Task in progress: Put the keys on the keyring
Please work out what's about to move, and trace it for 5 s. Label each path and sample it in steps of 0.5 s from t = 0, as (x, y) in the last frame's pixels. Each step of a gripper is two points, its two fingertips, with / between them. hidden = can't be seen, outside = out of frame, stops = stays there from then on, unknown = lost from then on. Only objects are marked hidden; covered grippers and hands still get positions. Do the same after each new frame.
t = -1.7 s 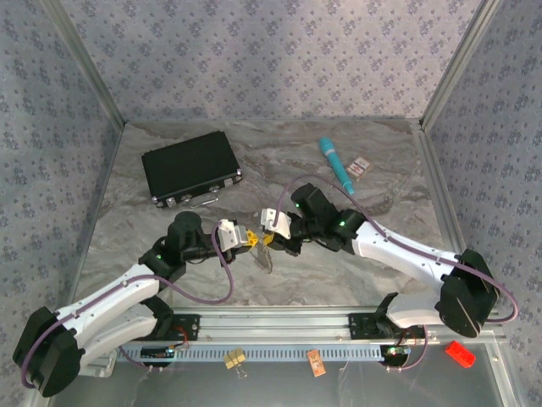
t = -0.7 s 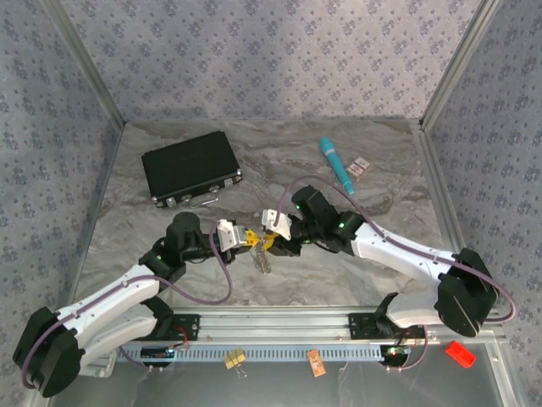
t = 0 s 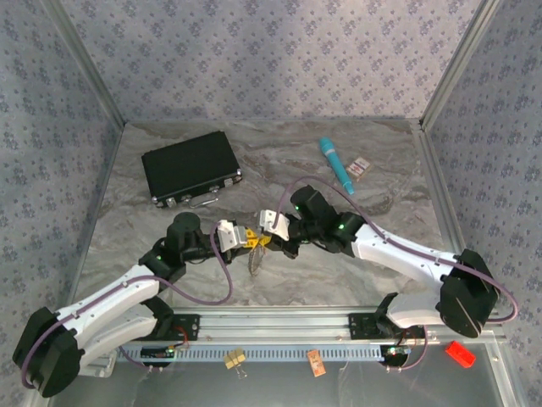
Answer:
robot's right gripper: (261, 242)/(261, 241) (261, 240)/(261, 240) (262, 240)/(262, 240) (265, 242)/(266, 235) (262, 240)/(262, 240) (258, 243)/(258, 242) (264, 243)/(265, 235) (263, 241)/(263, 240) (262, 241)/(262, 239) (263, 243)/(265, 235) (268, 251)/(270, 241)

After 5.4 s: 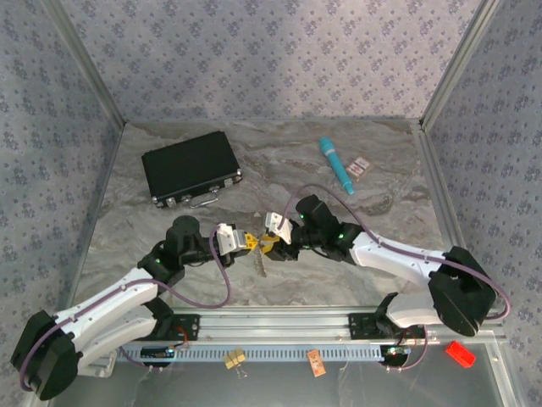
large metal keyring with small rings: (259, 258) (258, 257) (257, 253) (259, 254) (257, 245) (254, 244) stops
key with red tag: (262, 247) (262, 245) (262, 236) (263, 238) hidden hidden hidden hidden hidden (290, 242) (290, 242)
robot's left gripper: (257, 242)/(257, 242) (257, 241)/(257, 241) (255, 239)/(255, 239) (254, 238)/(255, 240) (210, 207)/(234, 235) (153, 198)/(188, 201) (158, 199)/(193, 199) (154, 203)/(188, 199) (146, 203)/(181, 198) (141, 209)/(173, 203) (153, 200)/(184, 198)
robot's right gripper: (262, 250)/(264, 240) (259, 245)/(259, 245) (263, 235)/(263, 235) (264, 236)/(264, 236) (253, 229)/(253, 229) (219, 224)/(219, 224) (264, 229)/(264, 229) (293, 248)/(294, 241) (327, 198)/(337, 192) (360, 200)/(370, 199) (369, 197)/(381, 197)

